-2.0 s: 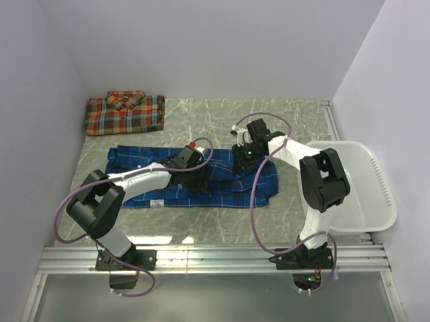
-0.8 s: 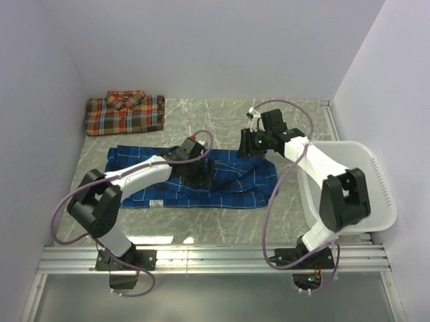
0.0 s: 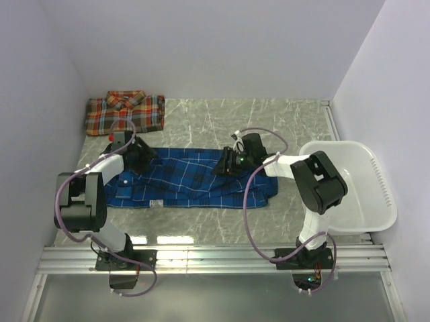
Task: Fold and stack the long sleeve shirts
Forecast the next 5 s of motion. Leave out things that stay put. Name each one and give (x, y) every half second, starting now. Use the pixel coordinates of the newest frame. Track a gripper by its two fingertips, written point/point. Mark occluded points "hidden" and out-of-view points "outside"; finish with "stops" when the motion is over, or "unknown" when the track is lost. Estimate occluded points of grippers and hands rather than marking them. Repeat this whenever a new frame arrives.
blue plaid long sleeve shirt: (191, 177) (189, 178) (185, 180) (185, 180) (185, 180) (185, 179) (185, 177) (191, 181) (198, 178) (203, 171) (209, 165)
robot's left gripper: (148, 168)/(158, 157) (141, 173)/(148, 160) (136, 172)/(144, 159) (135, 176)/(143, 161) (128, 153)/(144, 140) (140, 166)/(158, 158) (146, 178)/(161, 167) (161, 193)/(179, 184) (157, 188)/(174, 181) (167, 191)/(182, 183) (181, 188)/(196, 179)
robot's right gripper: (211, 173)/(217, 175) (233, 170)/(241, 173) (230, 154)/(237, 158) (243, 163)/(251, 167) (233, 171)/(248, 173) (238, 197)/(252, 198) (240, 157)/(254, 160) (241, 136)/(255, 138) (223, 169)/(234, 170) (224, 155)/(235, 156) (230, 134)/(242, 134)

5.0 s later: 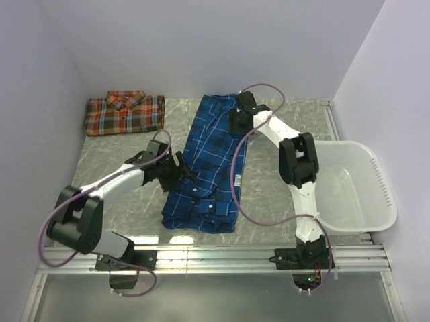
blue plaid long sleeve shirt: (210, 164) (210, 164) (210, 164) (211, 164) (213, 165) (219, 168) (220, 169) stops
robot's left gripper: (180, 187)/(195, 178) (167, 190)/(182, 183) (182, 199)/(195, 199) (188, 208)/(193, 209) (199, 204)/(199, 204) (208, 217)/(208, 218) (207, 206)/(224, 211) (189, 185)/(199, 183) (182, 197)/(193, 193) (178, 216)/(192, 211) (185, 227)/(196, 224)
robot's right gripper: (230, 134)/(242, 134) (213, 167)/(224, 165) (226, 183)/(237, 183) (227, 182)/(238, 182) (226, 184)/(237, 185) (226, 185)/(236, 186) (229, 181)/(240, 183) (228, 181)/(235, 182) (224, 197)/(231, 198) (238, 194)/(253, 196) (248, 216)/(261, 220)

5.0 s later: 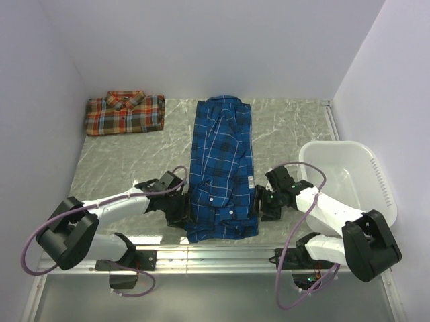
blue plaid long sleeve shirt: (222, 170) (222, 169) (222, 166) (222, 149) (222, 139) stops
robot's left gripper: (186, 227)/(196, 224) (191, 227)/(191, 227) (196, 212)/(196, 212) (194, 174)/(194, 174) (195, 156)/(195, 156) (194, 148)/(198, 146) (186, 138)/(198, 132) (168, 125)/(183, 120) (138, 140)/(160, 132) (135, 139)/(157, 131) (134, 140)/(157, 132)
robot's right gripper: (248, 216)/(261, 220) (251, 221)/(251, 221) (250, 206)/(250, 206) (250, 175)/(250, 175) (245, 155)/(245, 155) (248, 155)/(249, 156) (251, 133)/(260, 135) (232, 160)/(240, 160) (230, 144)/(238, 144) (228, 128)/(236, 128) (198, 154)/(205, 152)

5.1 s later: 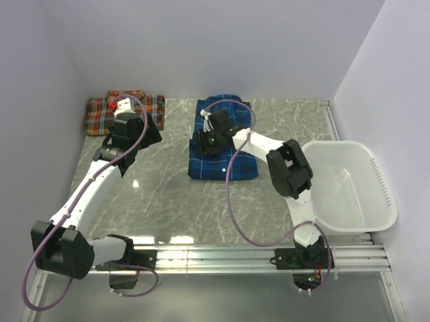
blue plaid long sleeve shirt: (222, 138) (222, 138) (222, 138) (220, 139) (213, 141) (206, 142) (201, 144) stops
robot's left gripper: (135, 140)/(157, 132) (139, 141)/(161, 134) (166, 146)/(183, 138) (188, 166)/(200, 159) (195, 163)/(198, 161) (178, 170)/(181, 168) (167, 157)/(179, 150) (179, 180)/(181, 179) (179, 183)/(180, 182) (179, 183)/(180, 182) (177, 155)/(181, 151)
robot's right gripper: (197, 155)/(203, 153) (207, 120)/(214, 120) (223, 133)/(231, 134) (229, 159)/(237, 161) (228, 159)/(235, 162) (212, 165)/(219, 167) (203, 156)/(211, 157) (191, 177)/(196, 178) (203, 176)/(207, 178) (223, 183)/(227, 186) (224, 159)/(228, 161)

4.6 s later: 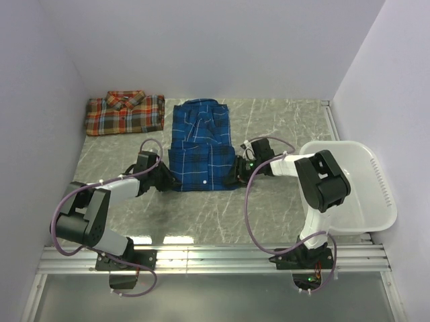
blue plaid long sleeve shirt: (203, 146) (204, 146) (205, 144) (205, 144) (205, 144) (204, 145) (204, 145) (204, 145) (208, 143) (212, 142) (212, 142)
robot's left gripper: (179, 183)/(180, 182) (178, 147)/(182, 144) (186, 148)/(189, 146) (180, 141)/(185, 137) (170, 169)/(175, 165) (174, 179)/(175, 179) (169, 187)/(182, 177) (176, 185)/(188, 178) (176, 183)/(188, 177) (187, 179)/(198, 175) (190, 177)/(201, 174)
robot's right gripper: (223, 183)/(228, 185) (221, 150)/(225, 152) (214, 146)/(217, 149) (220, 135)/(224, 137) (212, 165)/(218, 165) (217, 176)/(223, 177) (211, 172)/(218, 171) (198, 168)/(205, 167) (206, 168)/(213, 168) (210, 166)/(217, 167) (210, 166)/(217, 167)

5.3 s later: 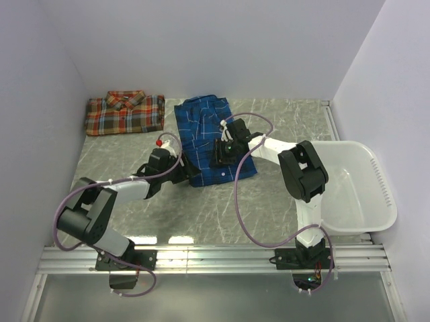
robot's left gripper: (189, 175)/(200, 171) (191, 176)/(202, 172) (193, 178)/(203, 174) (193, 181)/(203, 176) (195, 181)/(204, 177) (196, 191)/(204, 187) (191, 188)/(199, 184) (191, 165)/(194, 163) (193, 165)/(195, 164) (184, 146)/(193, 141) (181, 136)/(194, 133)
robot's right gripper: (210, 166)/(217, 167) (210, 166)/(216, 167) (210, 167)/(216, 167) (210, 167)/(216, 167) (210, 167)/(216, 167) (210, 167)/(216, 168) (212, 168)/(218, 168) (204, 175)/(209, 175) (198, 194)/(203, 195) (210, 187)/(215, 187) (221, 173)/(229, 172)

